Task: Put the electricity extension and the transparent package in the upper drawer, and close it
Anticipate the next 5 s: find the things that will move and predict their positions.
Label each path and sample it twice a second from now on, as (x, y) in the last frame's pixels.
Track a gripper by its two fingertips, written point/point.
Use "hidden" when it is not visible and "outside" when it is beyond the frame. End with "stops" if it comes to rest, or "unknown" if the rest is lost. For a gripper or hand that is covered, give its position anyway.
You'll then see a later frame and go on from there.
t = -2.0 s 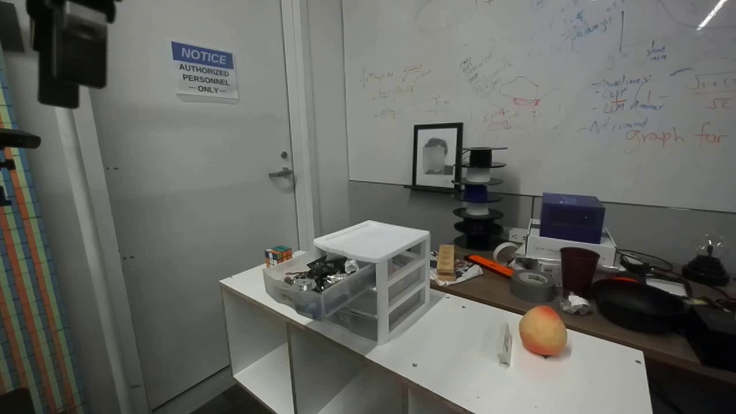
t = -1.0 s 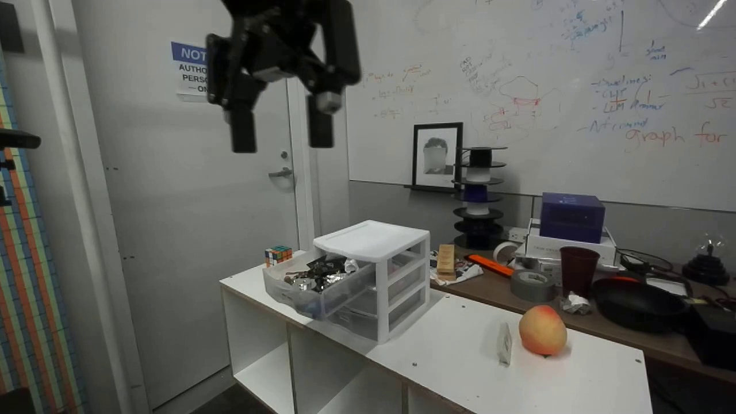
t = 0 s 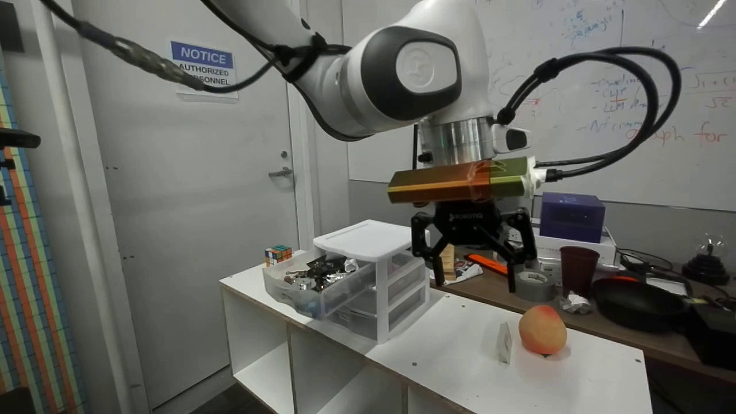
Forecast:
white electricity extension: (504, 344) (504, 344) (504, 344) (504, 344) (505, 345) (507, 349) (506, 345) (474, 288) (403, 232) (295, 226) (273, 239)
gripper: (511, 292)/(443, 288) (534, 293)/(473, 286) (533, 325)/(475, 311) (532, 344)/(476, 327) (521, 354)/(483, 342) (514, 345)/(503, 342) (519, 356)/(507, 352) (488, 284)/(476, 281) (413, 228)/(403, 227) (302, 223)/(292, 222) (279, 239)/(269, 239)

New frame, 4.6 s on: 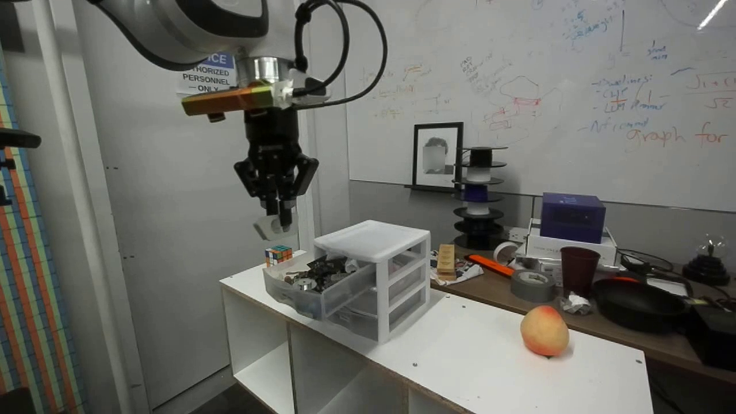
white electricity extension: (274, 227) (273, 243) (299, 249) (316, 263) (332, 278) stops
gripper: (287, 225)/(277, 225) (284, 239)/(274, 240) (309, 242)/(299, 242) (321, 252)/(312, 251) (338, 233)/(307, 233) (323, 146)/(279, 158) (307, 134)/(263, 148) (304, 142)/(261, 155) (287, 169)/(246, 179) (295, 202)/(258, 209) (310, 234)/(275, 242)

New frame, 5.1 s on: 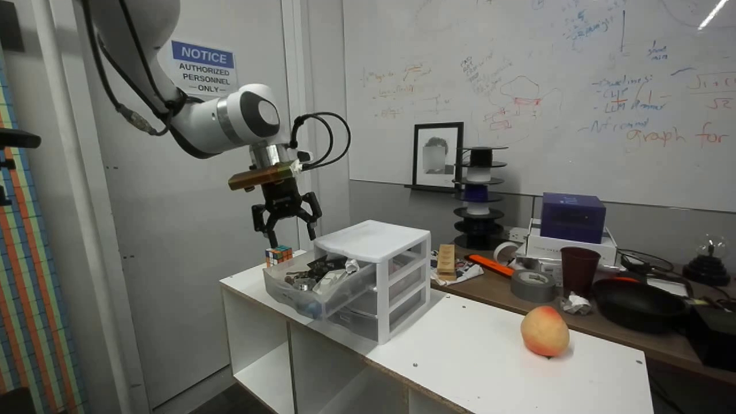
transparent package: hidden hidden hidden hidden hidden hidden hidden (304, 208) (303, 211) (298, 232) (305, 253)
gripper: (312, 239)/(277, 247) (330, 256)/(296, 267) (324, 260)/(295, 273) (322, 275)/(295, 288) (318, 283)/(307, 289) (317, 288)/(313, 290) (316, 245)/(310, 247) (311, 210)/(305, 212) (312, 219)/(306, 221) (305, 242)/(298, 244) (318, 260)/(311, 261)

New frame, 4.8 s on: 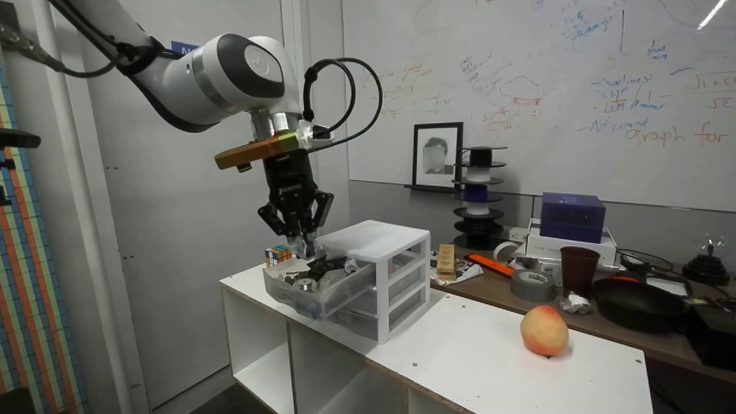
white electricity extension: (332, 278) (332, 278) (332, 278) (332, 278) (332, 278) (332, 278) (332, 278) (332, 278) (334, 277) (338, 275) (362, 267)
transparent package: (302, 245) (308, 264) (309, 270) (310, 275) (311, 277) (311, 277) (311, 277) (311, 277) (313, 276) (317, 274) (340, 266)
translucent plastic drawer: (322, 284) (322, 284) (322, 284) (322, 284) (322, 284) (322, 284) (322, 284) (322, 284) (325, 282) (330, 279) (354, 265)
gripper: (311, 256)/(303, 257) (317, 270)/(310, 271) (319, 272)/(307, 274) (333, 255)/(297, 260) (304, 209)/(268, 215) (264, 233)/(232, 231) (234, 278)/(205, 271) (297, 300)/(264, 295) (302, 302)/(265, 298) (312, 299)/(287, 300) (341, 279)/(340, 279)

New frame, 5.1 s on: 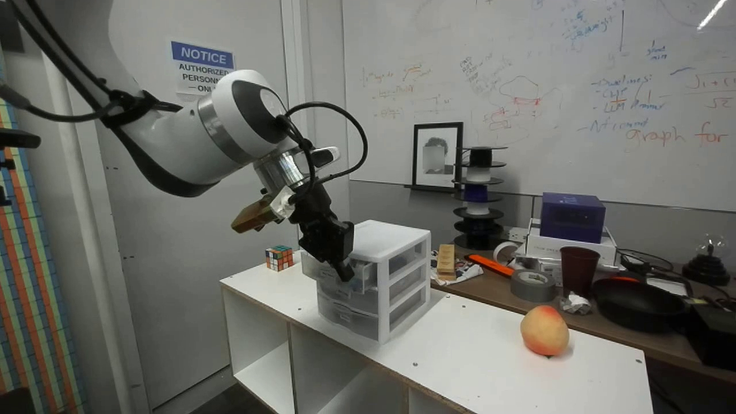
transparent package: (342, 266) (342, 266) (342, 266) (342, 266) (342, 266) (342, 266) (344, 265) (352, 265) (360, 265) stops
translucent plastic drawer: (355, 265) (355, 265) (355, 265) (355, 265) (355, 265) (355, 265) (358, 264) (364, 261) stops
gripper: (349, 278)/(349, 278) (378, 264)/(378, 264) (357, 264)/(357, 264) (329, 218)/(328, 218) (295, 256)/(294, 256) (284, 291)/(284, 291) (315, 276)/(315, 276) (323, 275)/(323, 275) (335, 271)/(335, 271) (327, 273)/(327, 273) (261, 303)/(260, 303)

